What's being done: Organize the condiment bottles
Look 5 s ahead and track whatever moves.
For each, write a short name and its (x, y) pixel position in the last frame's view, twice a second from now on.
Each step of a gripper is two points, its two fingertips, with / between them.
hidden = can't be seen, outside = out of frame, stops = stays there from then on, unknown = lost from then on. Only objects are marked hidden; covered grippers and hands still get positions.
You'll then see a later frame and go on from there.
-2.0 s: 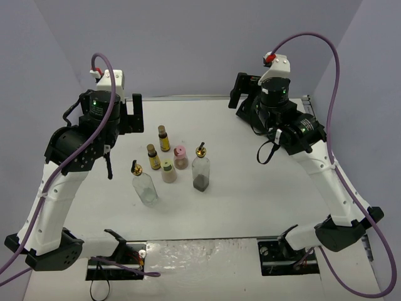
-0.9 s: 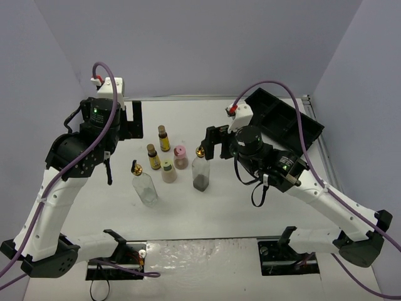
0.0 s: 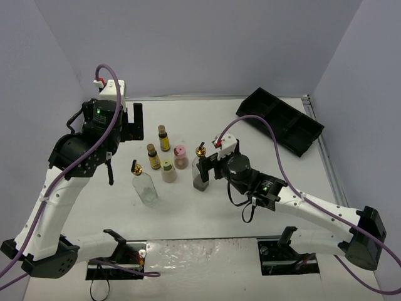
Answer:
glass bottle with dark contents: (200, 170) (200, 170) (200, 170) (202, 167) (208, 157) (219, 139) (249, 92) (247, 85) (258, 85) (264, 88) (264, 94)
robot's left gripper: (109, 123)/(138, 124) (108, 123)/(138, 124) (107, 124)/(137, 124) (105, 125)/(135, 125) (102, 127)/(132, 127) (102, 127)/(132, 127) (105, 127)/(135, 127) (110, 127)/(139, 128) (114, 126)/(142, 128) (115, 126)/(143, 128) (117, 127)/(145, 129)
robot's right gripper: (197, 165)/(218, 154) (192, 172)/(211, 159) (192, 169)/(208, 158) (194, 165)/(204, 158) (196, 161)/(207, 155) (211, 133)/(224, 129) (245, 81)/(257, 83) (246, 71)/(256, 74) (260, 71)/(270, 74) (266, 70)/(276, 73) (264, 85)/(274, 87)

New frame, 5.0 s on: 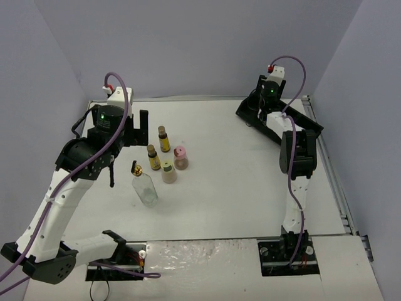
robot's left gripper: (117, 127)/(145, 129) (118, 127)/(145, 130) (117, 128)/(145, 130) (117, 128)/(145, 130) (116, 128)/(144, 129) (103, 120)/(133, 118) (88, 115)/(118, 111) (91, 117)/(121, 112) stops
robot's right gripper: (264, 85)/(274, 87) (263, 85)/(276, 87) (260, 91)/(279, 95) (264, 85)/(283, 91) (265, 86)/(285, 95) (190, 121)/(211, 116) (165, 173)/(181, 157) (158, 191)/(169, 171) (148, 198)/(158, 178) (140, 194)/(151, 175) (132, 192)/(144, 173)

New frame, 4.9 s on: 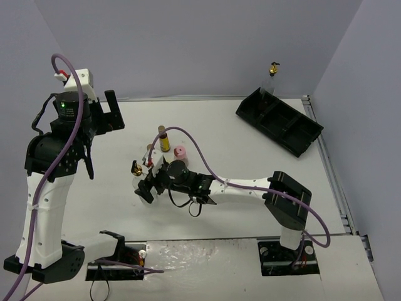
empty clear glass bottle: (144, 186) (144, 186) (158, 173) (173, 159) (206, 126) (239, 93) (247, 87) (256, 88) (257, 94) (256, 98) (256, 98)
robot's left gripper: (90, 118)/(120, 113) (89, 118)/(118, 114) (88, 119)/(118, 115) (86, 121)/(116, 116) (86, 123)/(116, 118) (92, 125)/(121, 121) (94, 124)/(123, 120) (97, 124)/(126, 120) stops
robot's right gripper: (135, 192)/(147, 173) (130, 193)/(141, 176) (132, 188)/(139, 178) (142, 192)/(149, 182) (212, 106)/(225, 104) (234, 88)/(246, 88) (243, 73)/(254, 75) (258, 76)/(269, 78) (256, 88)/(266, 91) (254, 91)/(264, 94) (254, 91)/(264, 94)

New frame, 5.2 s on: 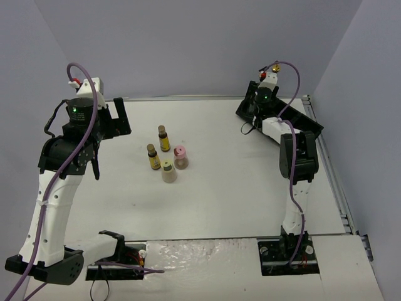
robot's left gripper: (100, 123)/(128, 120) (100, 123)/(128, 120) (100, 123)/(128, 120) (100, 123)/(128, 120) (100, 125)/(128, 121) (101, 129)/(128, 124) (99, 132)/(126, 127) (97, 134)/(124, 129) (96, 136)/(123, 130) stops
robot's right gripper: (252, 91)/(264, 94) (251, 91)/(265, 94) (251, 91)/(267, 94) (254, 84)/(271, 88) (262, 69)/(281, 74) (267, 50)/(290, 57) (188, 114)/(208, 110) (180, 144)/(199, 138) (170, 157)/(188, 150) (170, 155)/(186, 149) (173, 153)/(183, 150)

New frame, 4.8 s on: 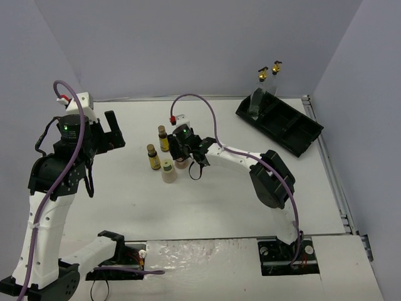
pink-capped spice jar: (181, 157) (183, 157) (200, 142) (275, 112) (280, 105) (282, 103) (285, 104) (284, 111) (284, 114) stops
robot's right gripper: (173, 153)/(183, 149) (175, 153)/(183, 150) (190, 139)/(199, 137) (278, 104)/(287, 108) (283, 100)/(290, 106) (284, 91)/(291, 96) (287, 97)/(294, 102) (284, 106)/(291, 110) (285, 106)/(291, 111) (285, 106)/(292, 110) (281, 106)/(293, 114)

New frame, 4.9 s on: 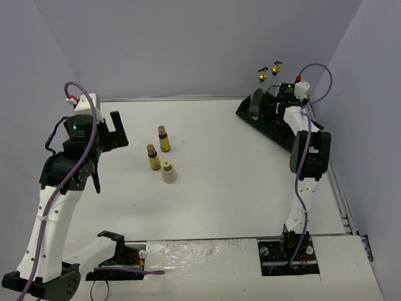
yellow-capped spice jar: (169, 171) (169, 171) (169, 171) (169, 171) (169, 171) (169, 171) (169, 171) (216, 138) (263, 117) (272, 119) (272, 118)
robot's left gripper: (97, 136)/(124, 131) (96, 136)/(124, 131) (97, 136)/(124, 131) (95, 139)/(122, 134) (94, 139)/(122, 134) (94, 141)/(121, 136) (94, 142)/(121, 137) (92, 142)/(119, 137) (92, 141)/(120, 136) (96, 140)/(123, 135) (98, 140)/(125, 135)
robot's right gripper: (281, 106)/(293, 113) (281, 106)/(295, 114) (252, 101)/(269, 110) (177, 153)/(196, 148) (163, 175)/(180, 165) (156, 172)/(172, 162) (161, 169)/(168, 164) (199, 132)/(209, 131) (269, 110)/(277, 114) (271, 114)/(279, 119) (274, 109)/(282, 113)

